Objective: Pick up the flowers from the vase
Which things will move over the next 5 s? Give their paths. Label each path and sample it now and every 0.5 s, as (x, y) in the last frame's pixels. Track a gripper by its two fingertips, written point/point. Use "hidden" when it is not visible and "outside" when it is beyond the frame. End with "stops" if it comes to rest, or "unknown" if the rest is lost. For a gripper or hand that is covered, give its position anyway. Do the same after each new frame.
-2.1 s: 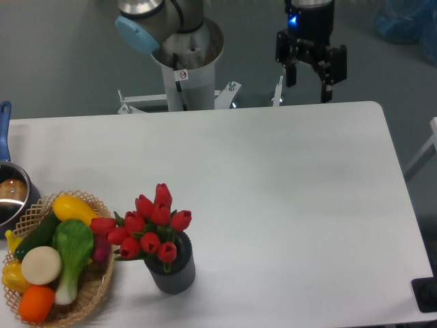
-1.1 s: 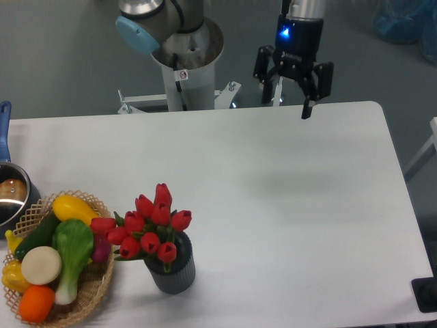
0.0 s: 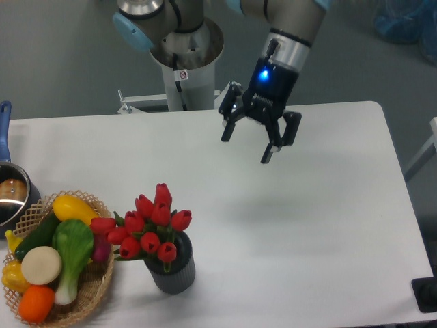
gripper: (262, 162)/(226, 142) (254, 172)/(217, 151) (244, 182)/(206, 157) (220, 205)/(187, 176) (215, 213)/(183, 183) (215, 223)/(184, 193) (202, 236)/(174, 203) (194, 242)/(166, 208) (189, 246)/(162, 212) (182, 250)/(156, 214) (176, 254)/(151, 218)

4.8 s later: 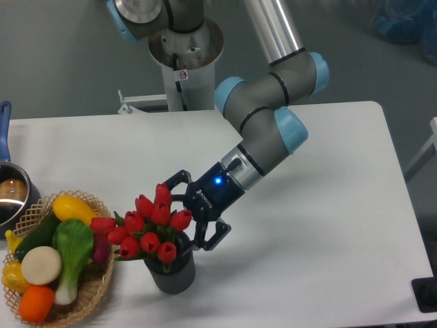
red tulip bouquet: (150, 234) (146, 233) (143, 231) (145, 230) (147, 230) (148, 227) (141, 215) (136, 200) (136, 184) (158, 163) (199, 153)
dark ribbed vase: (170, 263) (169, 264) (166, 267) (163, 270) (164, 271) (167, 271) stops
gripper: (179, 252)/(154, 216) (172, 255)/(148, 219) (161, 253)/(145, 228) (156, 251)/(147, 236) (160, 251)/(150, 236) (163, 251)/(151, 235) (155, 240)/(143, 223) (151, 228)/(137, 211) (148, 211)/(133, 193) (151, 191)/(134, 172) (245, 184)/(225, 169)

